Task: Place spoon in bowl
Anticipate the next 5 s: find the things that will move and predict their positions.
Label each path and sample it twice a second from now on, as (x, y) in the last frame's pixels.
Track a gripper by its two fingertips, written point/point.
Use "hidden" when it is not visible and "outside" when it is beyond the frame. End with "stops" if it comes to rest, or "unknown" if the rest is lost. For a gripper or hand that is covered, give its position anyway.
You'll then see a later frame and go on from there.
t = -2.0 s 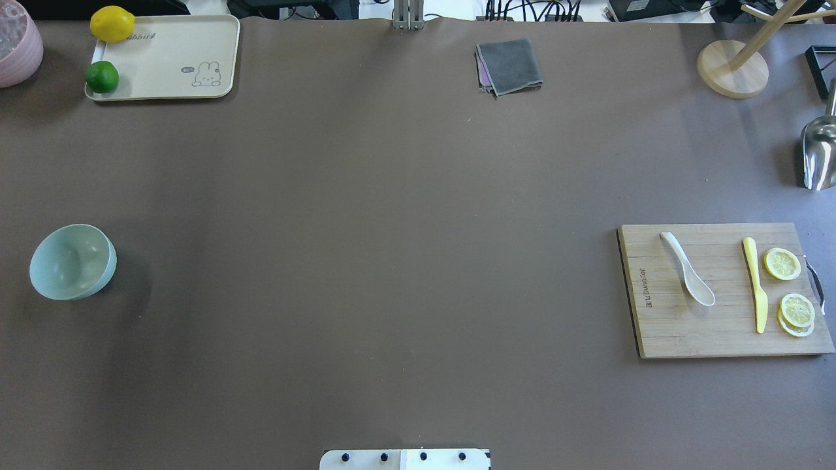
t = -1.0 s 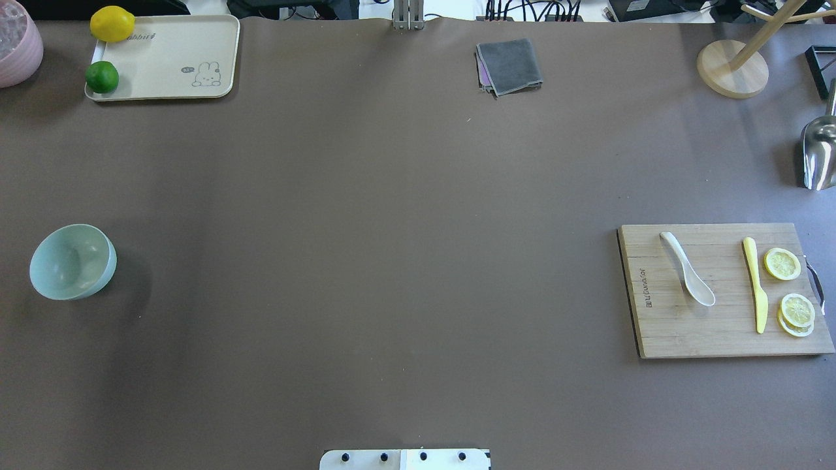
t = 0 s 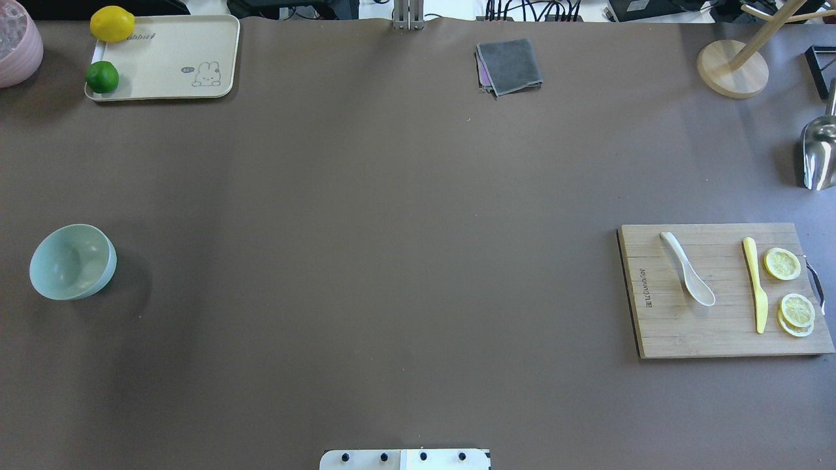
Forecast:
light green bowl: (73, 261) (73, 261) (73, 261) (73, 261) (73, 261) (73, 261) (74, 262) (81, 256) (147, 227) (264, 218) (349, 224)
robot's left gripper: outside outside outside outside/(24, 236) (6, 241)/(41, 247) (21, 250)/(52, 256) (35, 256)/(46, 258) (46, 252)/(47, 253) (101, 224)/(103, 224) (231, 217)/(233, 217) (322, 232)/(324, 232)
robot's right gripper: outside outside outside outside (833, 194)/outside (831, 195)/outside (830, 193)/outside (824, 186)/outside (766, 173)/(811, 172) (703, 191)/(747, 189) (673, 217)/(716, 210)

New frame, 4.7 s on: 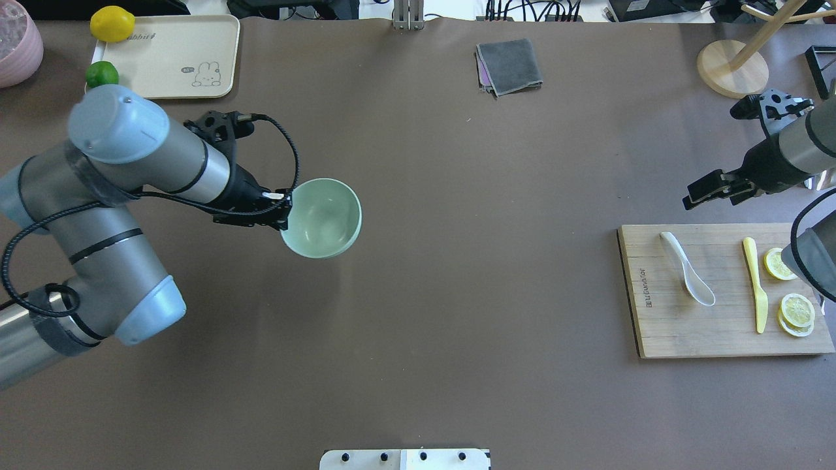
light green bowl: (321, 218) (370, 228) (407, 236) (413, 239) stops
white ceramic spoon: (690, 272) (690, 272) (690, 272) (690, 272) (690, 272) (689, 272) (687, 272) (664, 260) (581, 246) (488, 243) (439, 238)
robot's left gripper: (279, 223)/(280, 222) (345, 236)/(347, 236) (370, 242)/(372, 242) (378, 244)/(380, 243) (373, 248)/(391, 245) (362, 248)/(401, 241) (354, 239)/(395, 231) (326, 231)/(369, 225) (226, 195)/(274, 198) (133, 170)/(182, 180) (107, 163)/(157, 175)
robot's right gripper: (687, 203)/(730, 199) (666, 225)/(708, 218) (657, 241)/(698, 232) (657, 250)/(697, 241) (658, 255)/(692, 247) (665, 256)/(686, 252) (671, 256)/(679, 255) (656, 249)/(664, 247) (574, 222)/(582, 222) (474, 223)/(483, 224) (420, 220)/(429, 221)

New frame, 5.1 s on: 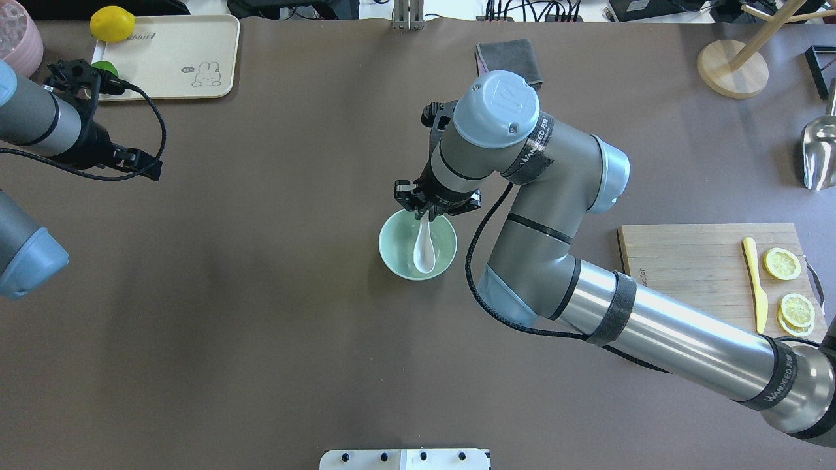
robot's left gripper: (107, 162)/(156, 174) (107, 160)/(157, 172) (108, 159)/(159, 171) (107, 157)/(158, 169) (53, 146)/(104, 161) outside outside outside outside stops
robot's right gripper: (419, 216)/(428, 217) (416, 214)/(425, 215) (410, 217)/(420, 217) (397, 213)/(443, 216) (489, 187)/(538, 190) (680, 166)/(728, 162) outside outside stops

